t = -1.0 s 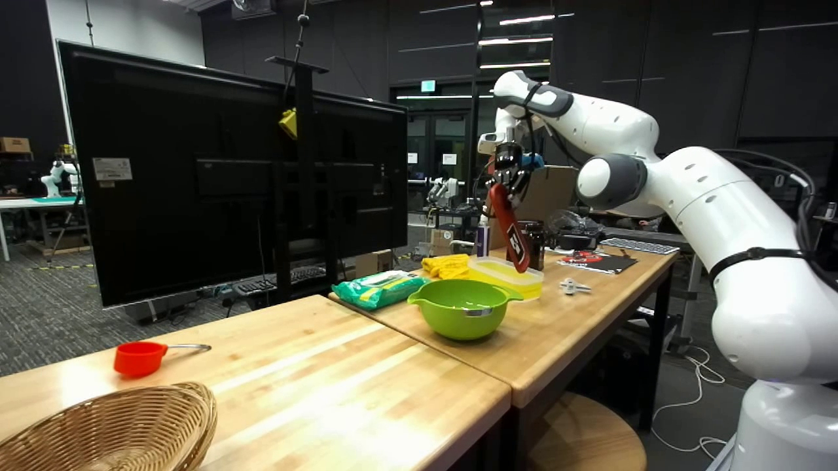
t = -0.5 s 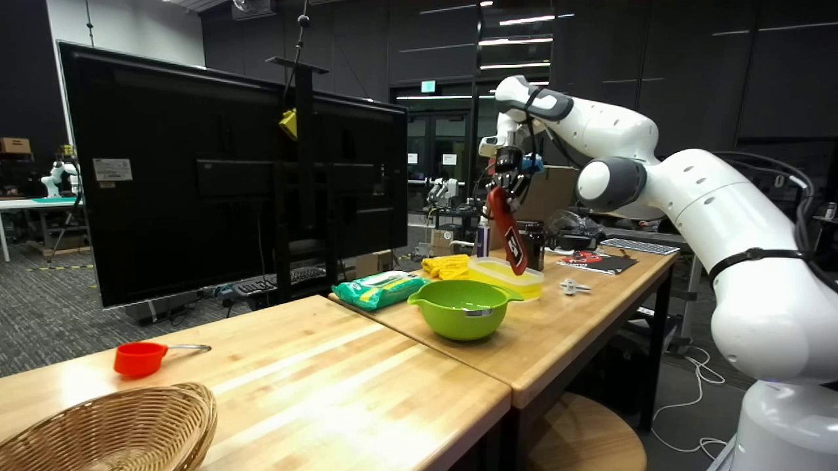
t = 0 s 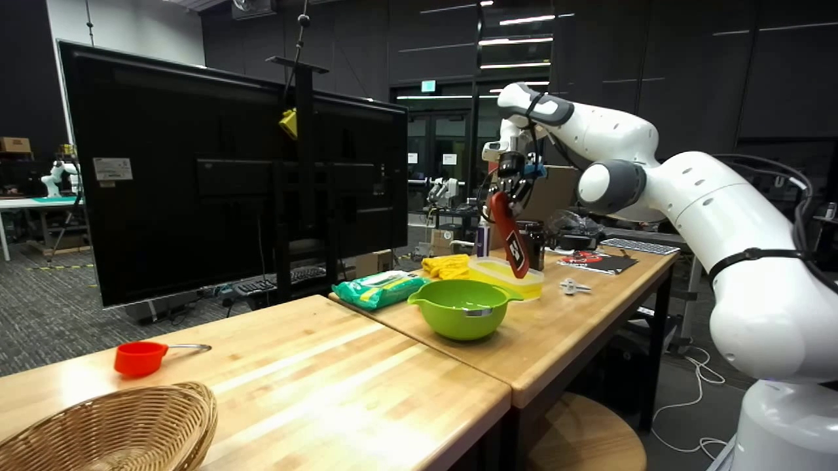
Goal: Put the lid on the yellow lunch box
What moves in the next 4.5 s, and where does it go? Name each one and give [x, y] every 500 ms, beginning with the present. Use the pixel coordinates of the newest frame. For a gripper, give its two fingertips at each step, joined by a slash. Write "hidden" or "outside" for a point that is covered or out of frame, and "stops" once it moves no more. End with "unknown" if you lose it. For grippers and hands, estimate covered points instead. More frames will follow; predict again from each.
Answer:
red lid: [509, 235] [514, 239] [521, 241] [518, 242] [504, 261] [496, 273] stops
gripper: [503, 217]/[507, 216] [507, 222]/[511, 221] [513, 224]/[517, 223] [512, 224]/[526, 220] [506, 222]/[531, 213] [502, 219]/[526, 212] [502, 215]/[526, 209] [507, 210]/[529, 205] [504, 203]/[527, 201] [499, 197]/[521, 198]

